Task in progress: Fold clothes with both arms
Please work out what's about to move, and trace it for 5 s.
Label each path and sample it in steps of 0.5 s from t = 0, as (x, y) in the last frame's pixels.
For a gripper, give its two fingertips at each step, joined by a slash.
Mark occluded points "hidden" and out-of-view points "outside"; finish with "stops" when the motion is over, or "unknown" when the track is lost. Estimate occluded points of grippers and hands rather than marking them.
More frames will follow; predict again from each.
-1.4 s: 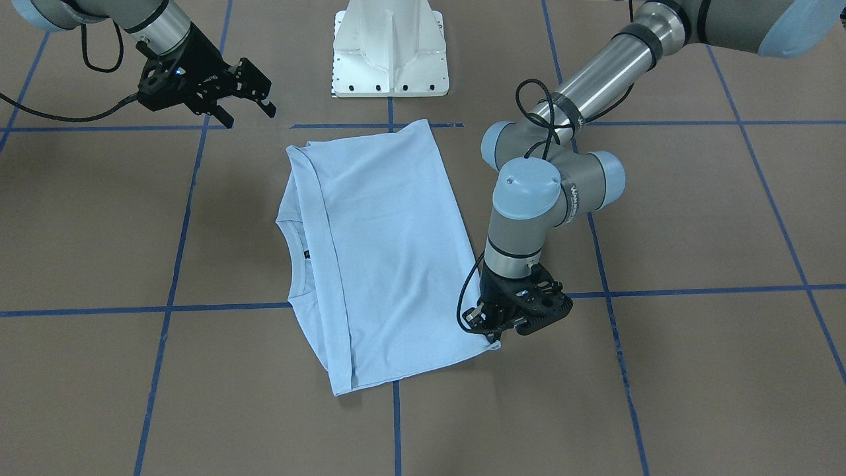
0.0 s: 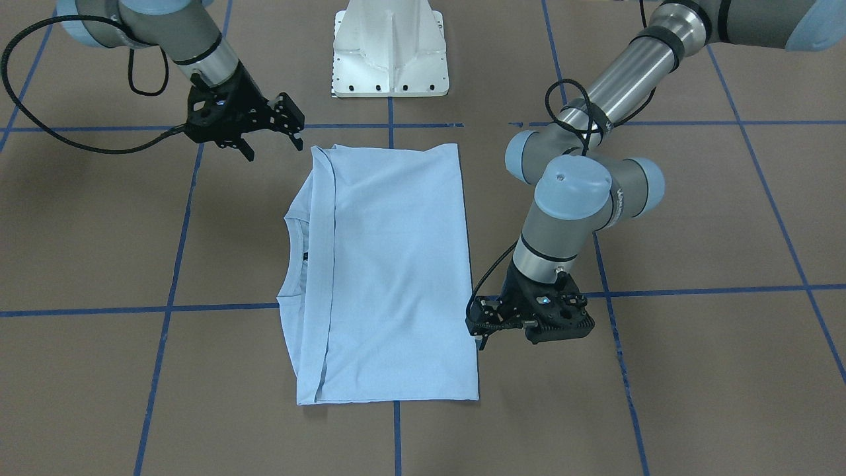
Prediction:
light blue T-shirt: (383, 275) (383, 275) (383, 275) (383, 275) (383, 275) (383, 275) (371, 273) (358, 271) stops
robot's left gripper: (528, 347)/(479, 351) (546, 284)/(494, 287) (546, 269)/(494, 271) (540, 267)/(489, 269) (538, 267)/(487, 268) (534, 265)/(483, 266) (522, 259)/(472, 260) (519, 258)/(469, 258) (516, 256)/(467, 256) (503, 241)/(455, 242) (448, 163)/(410, 172)
robot's right gripper: (299, 149)/(254, 159) (340, 172)/(294, 183) (343, 171)/(300, 182) (337, 171)/(295, 181) (334, 172)/(292, 181) (323, 180)/(281, 188) (290, 190)/(247, 198) (255, 189)/(210, 198) (239, 201)/(192, 210) (258, 203)/(208, 215) (276, 181)/(225, 196)

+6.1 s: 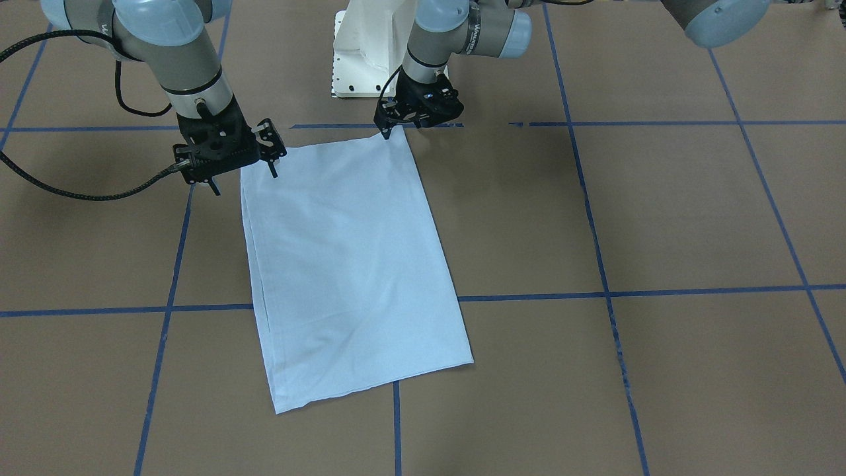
robot's left gripper: (415, 128)/(385, 137) (411, 133)/(383, 143) (402, 136)/(385, 142) (394, 140)/(393, 141) (411, 145)/(409, 145) (427, 134)/(426, 134) stops
robot's right gripper: (273, 176)/(222, 193) (272, 177)/(220, 193) (271, 178)/(219, 194) (269, 178)/(217, 194) (288, 168)/(237, 177) (314, 152)/(267, 152) (332, 146)/(291, 136) (333, 150)/(298, 137) (322, 156)/(287, 141) (322, 156)/(287, 141) (317, 156)/(293, 146)

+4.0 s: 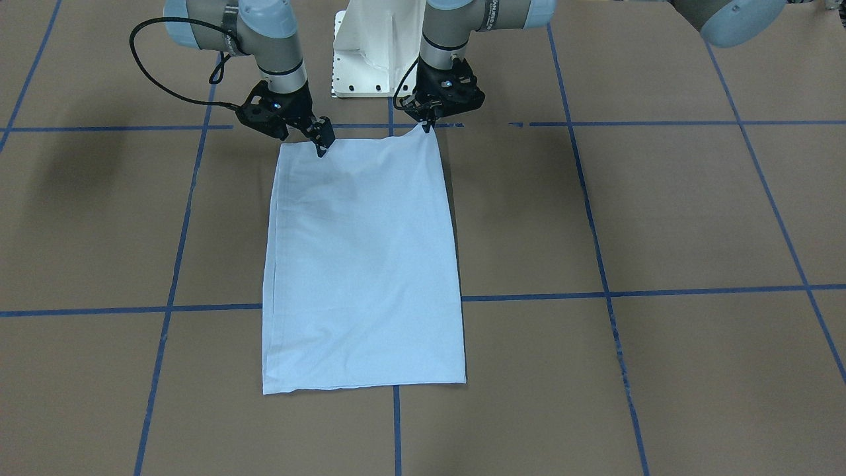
light blue T-shirt: (364, 263) (364, 263) (364, 263) (364, 262) (364, 260) (365, 256) (371, 241) (378, 224) (385, 208) (382, 230) (381, 247)
robot's left gripper: (428, 131)/(426, 131) (428, 131)/(426, 131) (427, 131)/(426, 131) (426, 130)/(425, 131) (427, 131)/(425, 131) (428, 122)/(426, 123) (432, 90)/(430, 91) (449, 65)/(447, 66) (461, 101)/(460, 101) (462, 169)/(461, 169) (468, 224)/(467, 225)
robot's right gripper: (322, 156)/(287, 141) (322, 156)/(287, 141) (317, 156)/(293, 146) (310, 154)/(305, 151) (314, 158)/(312, 157) (322, 149)/(320, 148) (330, 104)/(328, 104) (334, 92)/(332, 91) (330, 136)/(328, 135) (328, 203)/(326, 202) (326, 239)/(323, 237)

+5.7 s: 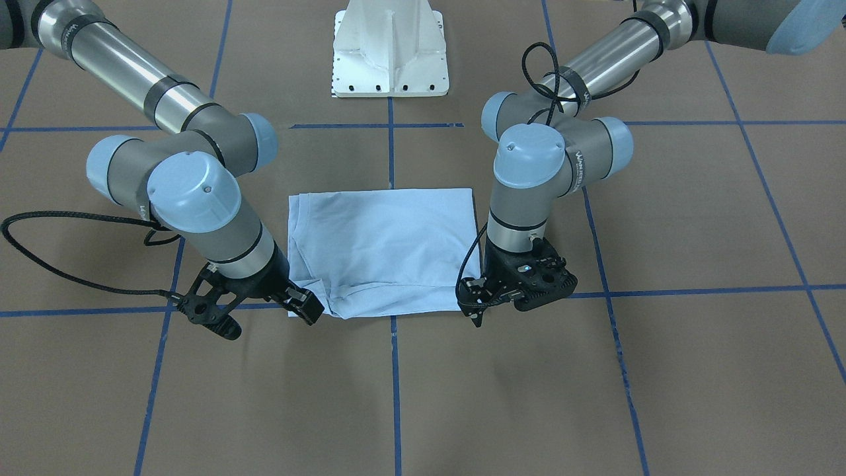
robot's left gripper: (518, 308)/(478, 322) (548, 304)/(499, 315) (571, 269)/(521, 276) (571, 257)/(521, 264) (571, 258)/(522, 264) (566, 257)/(517, 263) (563, 248)/(513, 253) (638, 240)/(583, 237) (842, 255)/(774, 246) outside outside
robot's right gripper: (312, 319)/(276, 300) (317, 309)/(270, 294) (340, 287)/(291, 278) (338, 278)/(289, 273) (326, 280)/(277, 278) (294, 302)/(242, 301) (241, 332)/(183, 333) (100, 336)/(32, 347) outside outside outside

